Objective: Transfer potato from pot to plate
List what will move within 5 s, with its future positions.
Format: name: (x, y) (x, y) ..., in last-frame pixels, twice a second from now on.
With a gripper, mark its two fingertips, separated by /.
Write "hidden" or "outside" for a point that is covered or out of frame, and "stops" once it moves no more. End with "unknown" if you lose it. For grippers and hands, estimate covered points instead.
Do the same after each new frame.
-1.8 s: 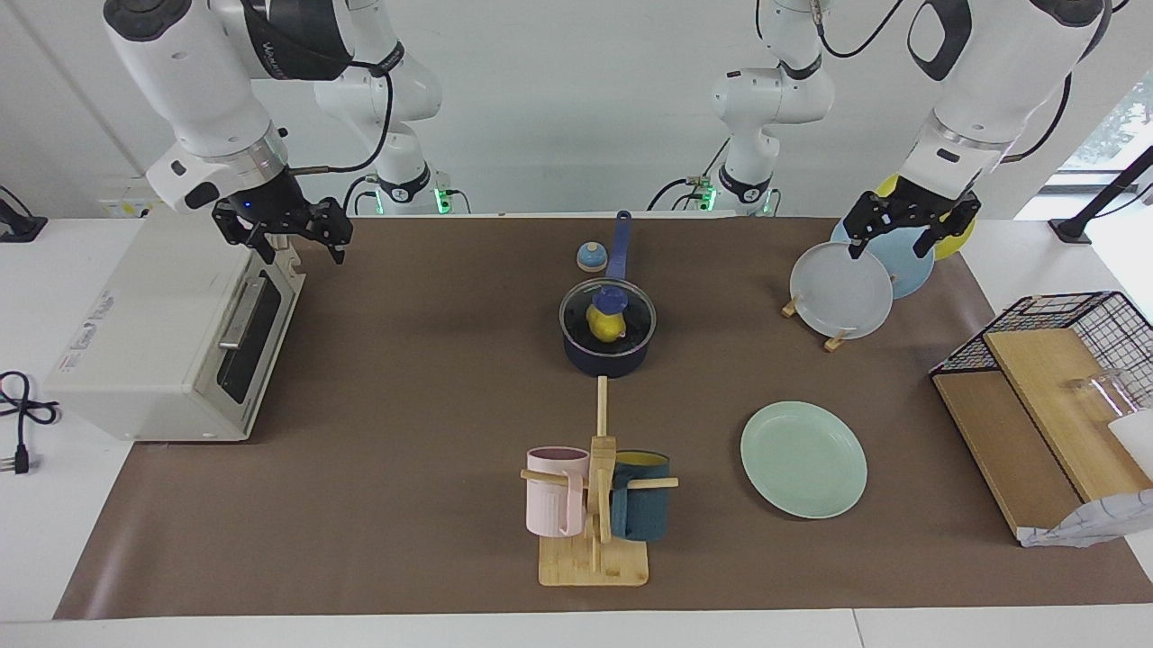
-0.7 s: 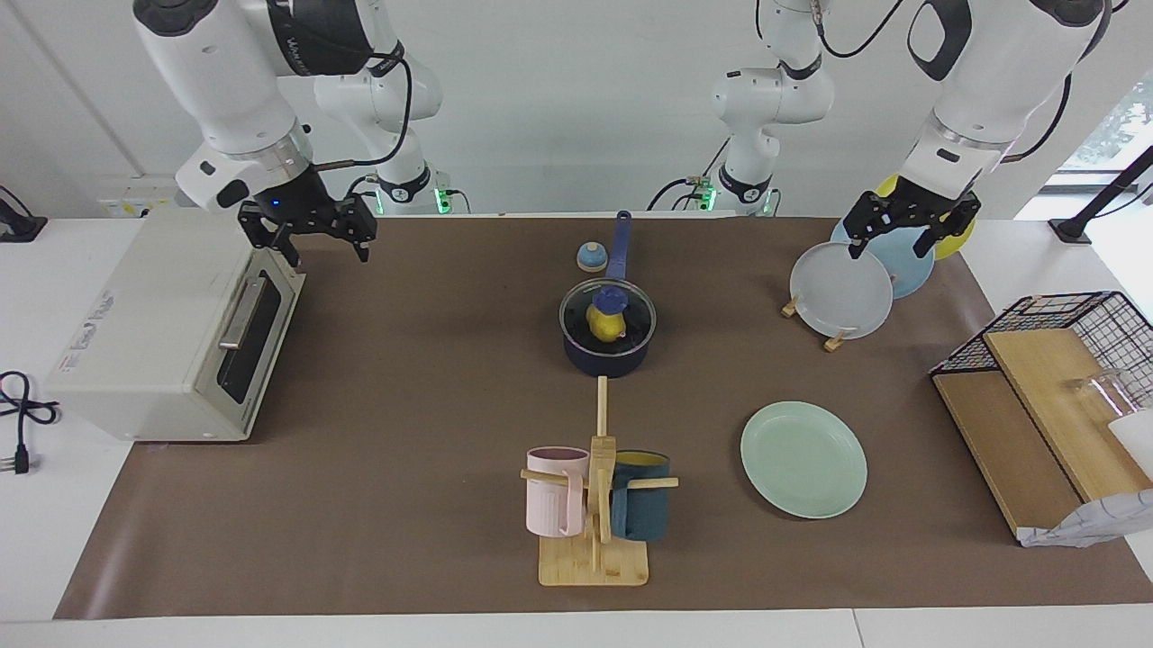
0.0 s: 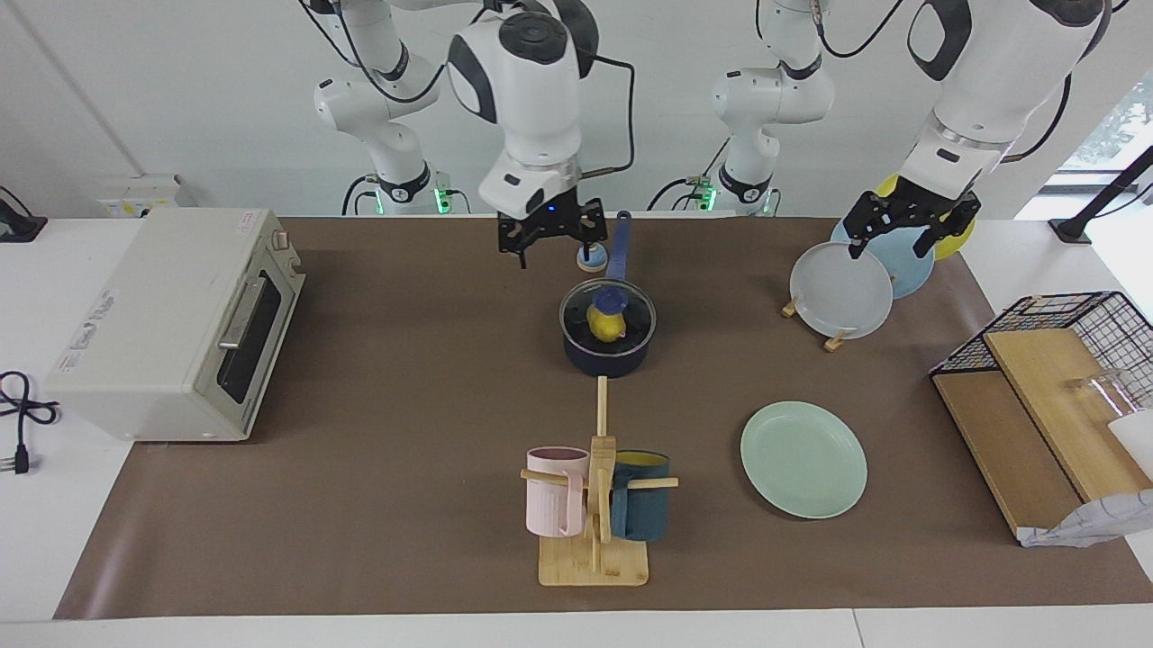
glass lid with blue knob: (607, 315) (607, 315) (607, 315) (607, 315) (607, 315) (607, 315) (602, 317) (560, 339) (467, 375) (395, 389) (371, 389)
robot's left gripper: (859, 253)/(919, 251) (859, 253)/(919, 251) (859, 253)/(919, 251) (859, 253)/(919, 251) (859, 253)/(919, 251) (859, 253)/(919, 251) (859, 253)/(919, 251) (859, 253)/(919, 251) (859, 253)/(919, 251) (855, 252)/(916, 250) (835, 253)/(896, 253)
robot's right gripper: (517, 264)/(575, 258) (581, 289)/(635, 281) (583, 305)/(633, 297) (586, 302)/(635, 293) (586, 306)/(632, 296) (590, 309)/(625, 301) (591, 308)/(624, 300) (547, 329)/(582, 320) (440, 369)/(478, 358) (365, 385)/(402, 373) (352, 381)/(388, 371)

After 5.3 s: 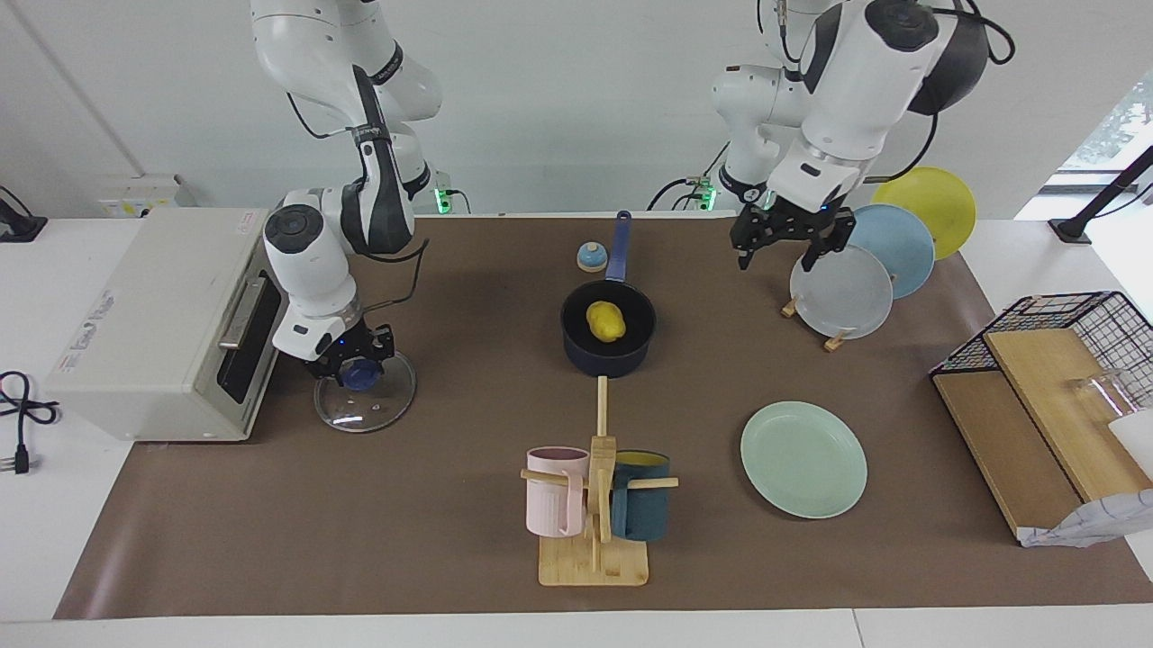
robot's left gripper: (750, 266)/(808, 266) (635, 293)/(687, 292) (605, 309)/(653, 308) (598, 307)/(646, 304) (592, 306)/(640, 301) (591, 310)/(638, 305) (589, 312)/(634, 304) (583, 310)/(627, 302) stops
robot's right gripper: (342, 383)/(378, 372) (321, 367)/(377, 352) (285, 304)/(349, 297) (277, 271)/(342, 268) (268, 272)/(333, 270) (268, 273)/(333, 271) (261, 274)/(325, 273) stops

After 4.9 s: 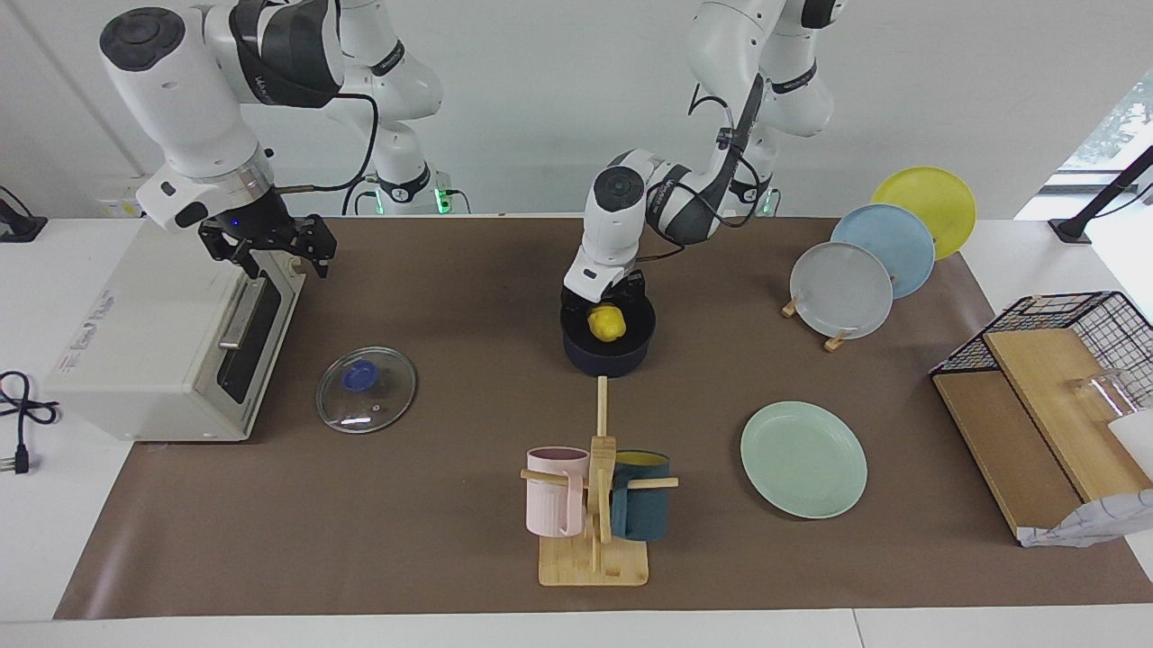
yellow potato: (605, 320) (603, 322) (602, 324) (604, 321) (615, 315) (670, 322) (744, 357) (784, 406) (813, 442) stops
robot's left gripper: (576, 314)/(620, 306) (583, 314)/(611, 309) (584, 314)/(611, 310) (585, 314)/(612, 310) (592, 307)/(619, 302) (643, 302)/(673, 297) (753, 339)/(785, 339) (783, 404)/(815, 406) (801, 423)/(834, 427) (799, 426)/(832, 431) (792, 422)/(845, 431)

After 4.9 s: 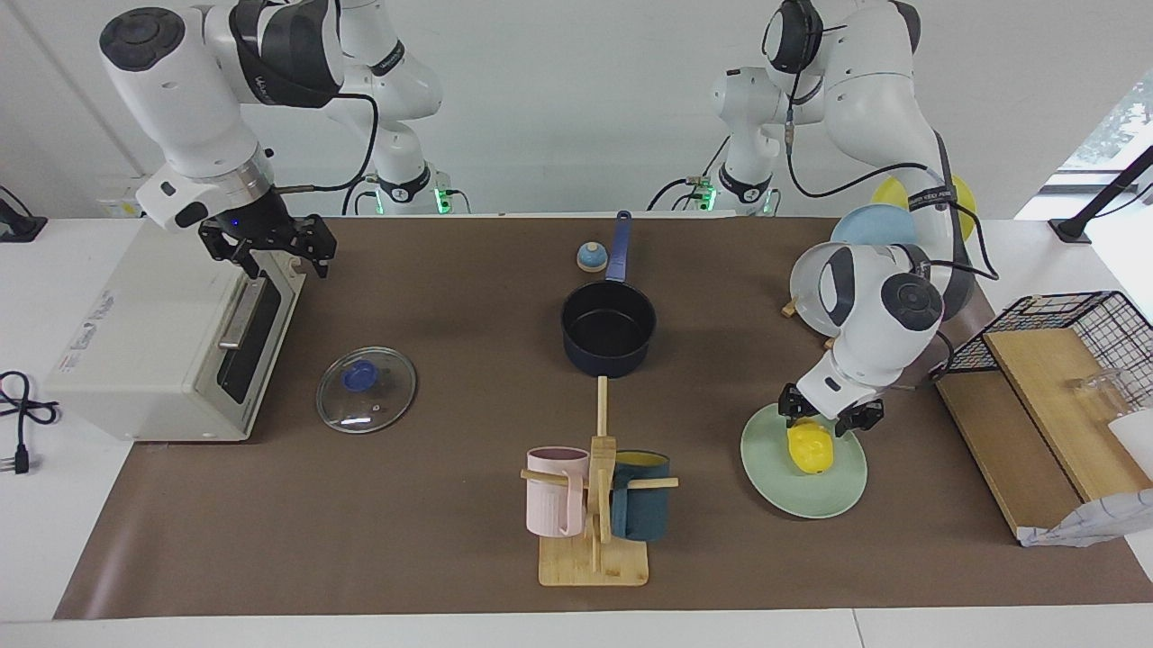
robot's left gripper: (793, 423)/(836, 430) (834, 401)/(893, 404) (872, 297)/(934, 293) (861, 239)/(921, 234) (850, 251)/(908, 246) (836, 248)/(892, 244) stops

